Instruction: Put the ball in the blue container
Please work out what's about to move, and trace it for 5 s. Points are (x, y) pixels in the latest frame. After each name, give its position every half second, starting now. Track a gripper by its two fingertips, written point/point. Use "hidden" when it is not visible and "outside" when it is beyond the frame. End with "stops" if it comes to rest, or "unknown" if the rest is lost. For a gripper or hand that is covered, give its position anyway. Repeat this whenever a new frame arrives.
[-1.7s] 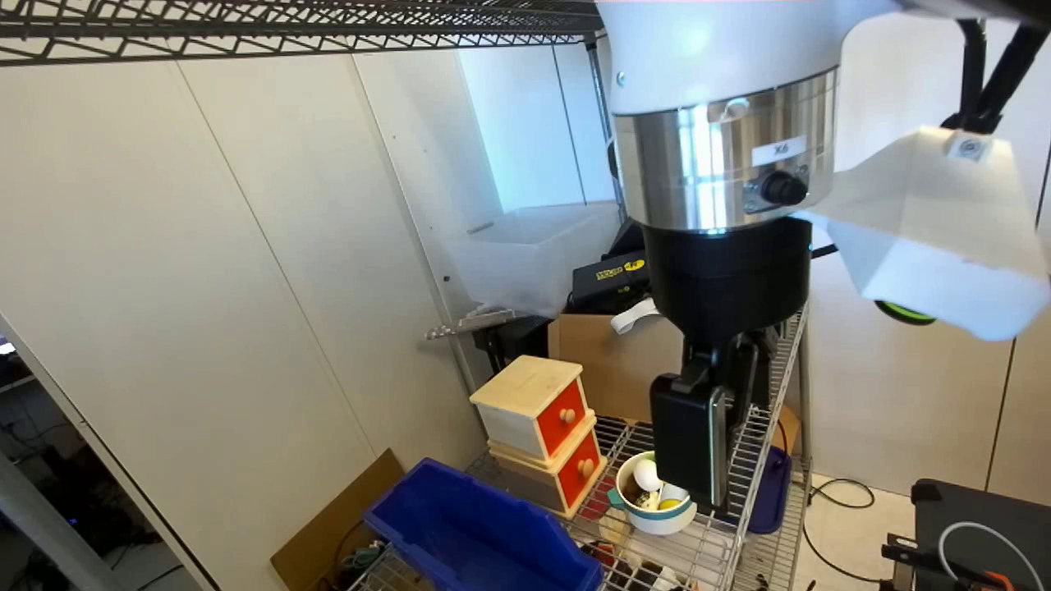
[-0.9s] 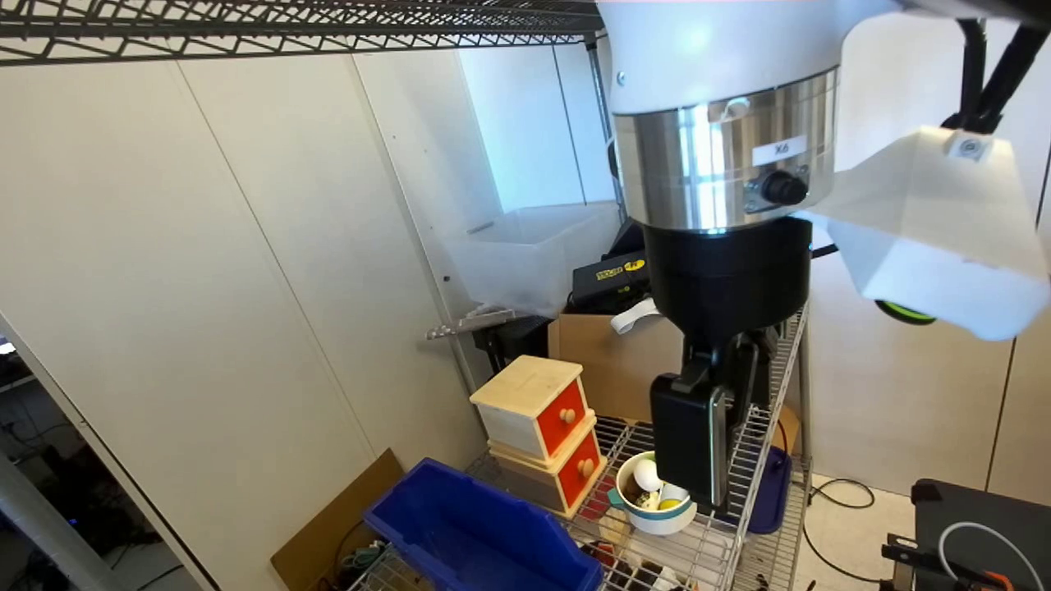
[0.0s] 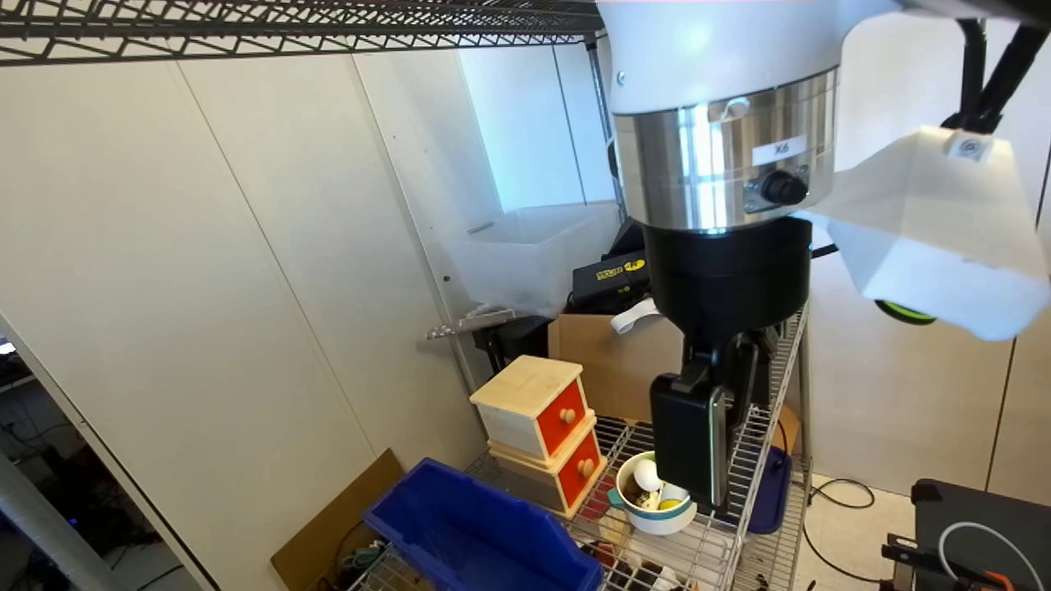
gripper: (753, 400)/(713, 493) (755, 394)/(712, 484) (757, 361)/(701, 433) (763, 308)/(710, 358) (734, 330)/(713, 390) (729, 331)/(710, 392) (729, 331)/(710, 392) (729, 331)/(710, 392) (730, 332)/(712, 392) (744, 351)/(725, 407) (733, 386)/(712, 438)

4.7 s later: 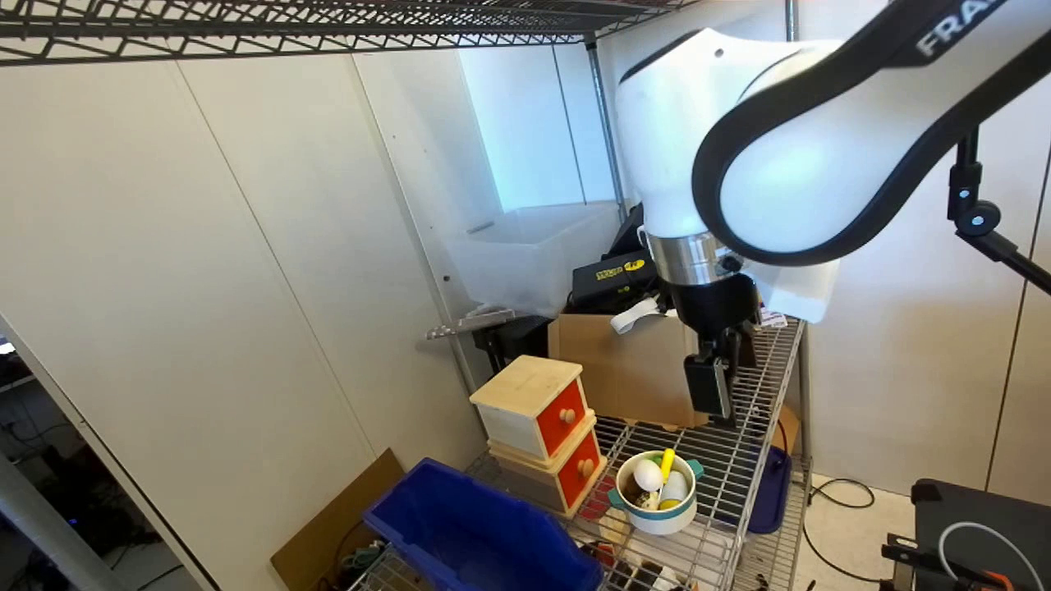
gripper: (748, 365)/(728, 420) (718, 390)/(696, 440) (702, 406)/(682, 455) stops

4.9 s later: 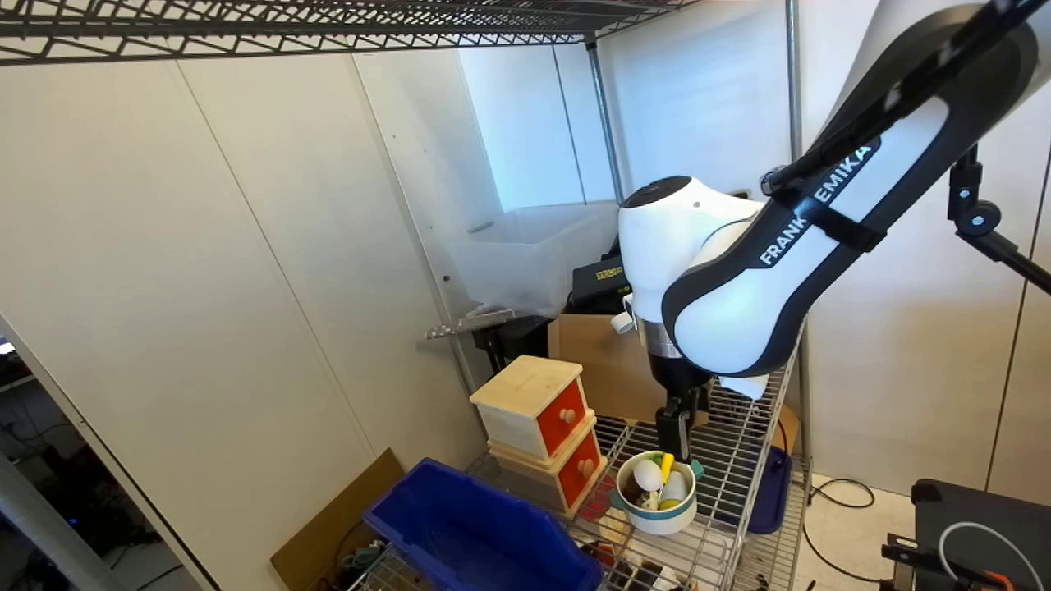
gripper: (703, 409)/(686, 457) (703, 409)/(686, 457) (703, 409)/(686, 457) (703, 409)/(686, 457) (703, 409)/(686, 457) (703, 409)/(686, 457) (703, 409)/(686, 457) (703, 409)/(686, 457) (703, 410)/(686, 457) (702, 416)/(684, 464) (688, 428)/(669, 473)

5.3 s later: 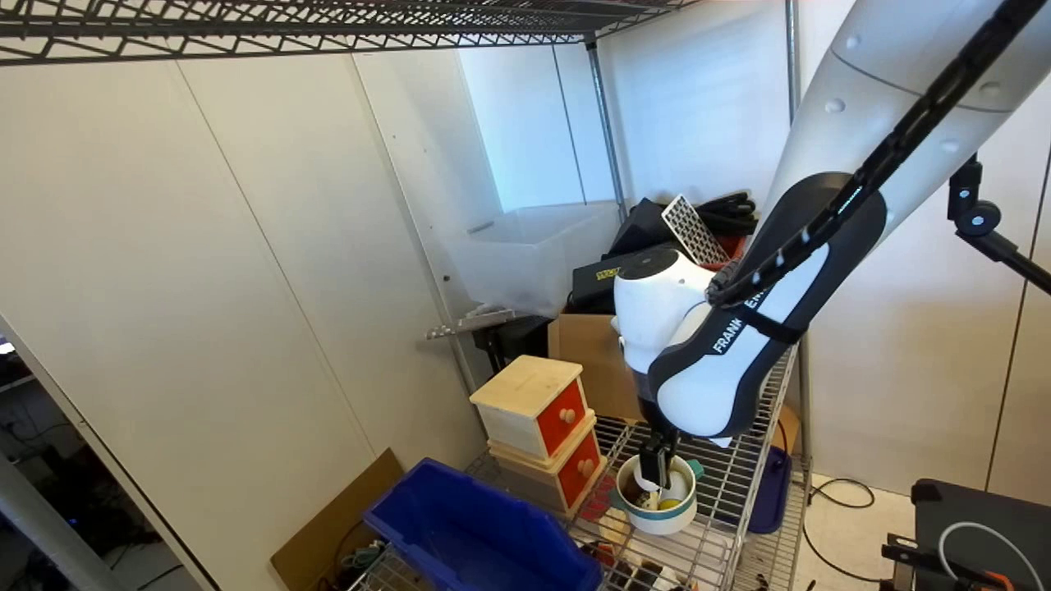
gripper: (687, 438)/(666, 482) (677, 439)/(654, 481) (673, 439)/(648, 479) (661, 440)/(637, 479) (656, 443)/(631, 482) (655, 442)/(631, 481) (655, 442)/(631, 481) (655, 442)/(631, 481) (656, 443)/(631, 482) (656, 445)/(632, 484) (661, 452)/(637, 492)

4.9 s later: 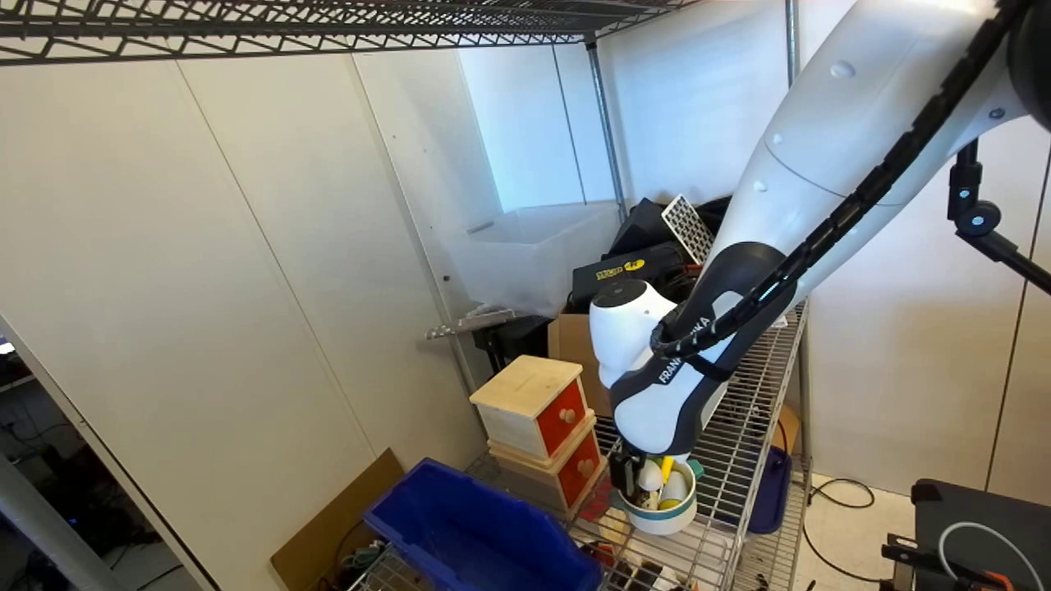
white egg-shaped ball: (649, 474) (649, 474) (650, 476) (649, 476) (640, 469) (615, 454) (588, 451) (563, 469) (541, 489) (538, 508) (513, 519)
gripper: (660, 451)/(636, 491) (661, 452)/(637, 492) (657, 464)/(644, 487) (656, 465)/(643, 487) (647, 458)/(634, 480) (618, 438)/(607, 461) (596, 436)/(583, 460) (570, 450)/(556, 476) (544, 478)/(528, 506) (544, 497)/(527, 526) (548, 499)/(530, 528)

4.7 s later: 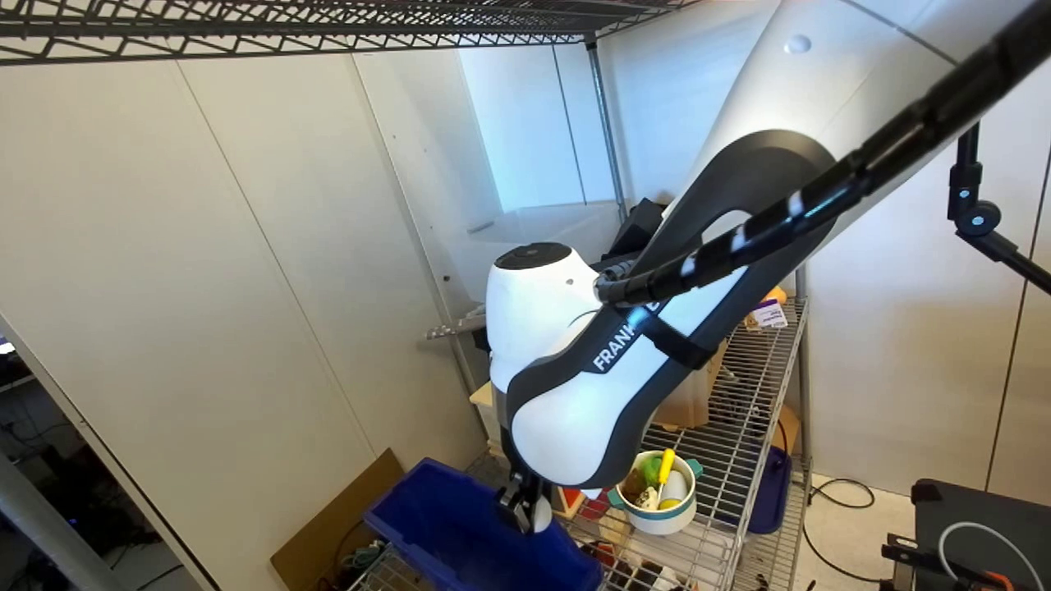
white egg-shaped ball: (537, 514) (501, 522) (464, 530) (435, 536) stops
gripper: (546, 498)/(529, 527) (548, 498)/(530, 529) (556, 481)/(524, 534) (566, 472)/(536, 526) (593, 424)/(572, 480) (609, 408)/(587, 469) (607, 410)/(600, 475) (600, 418)/(615, 485) (609, 429)/(621, 499) (621, 408)/(618, 476) (624, 412)/(619, 481)

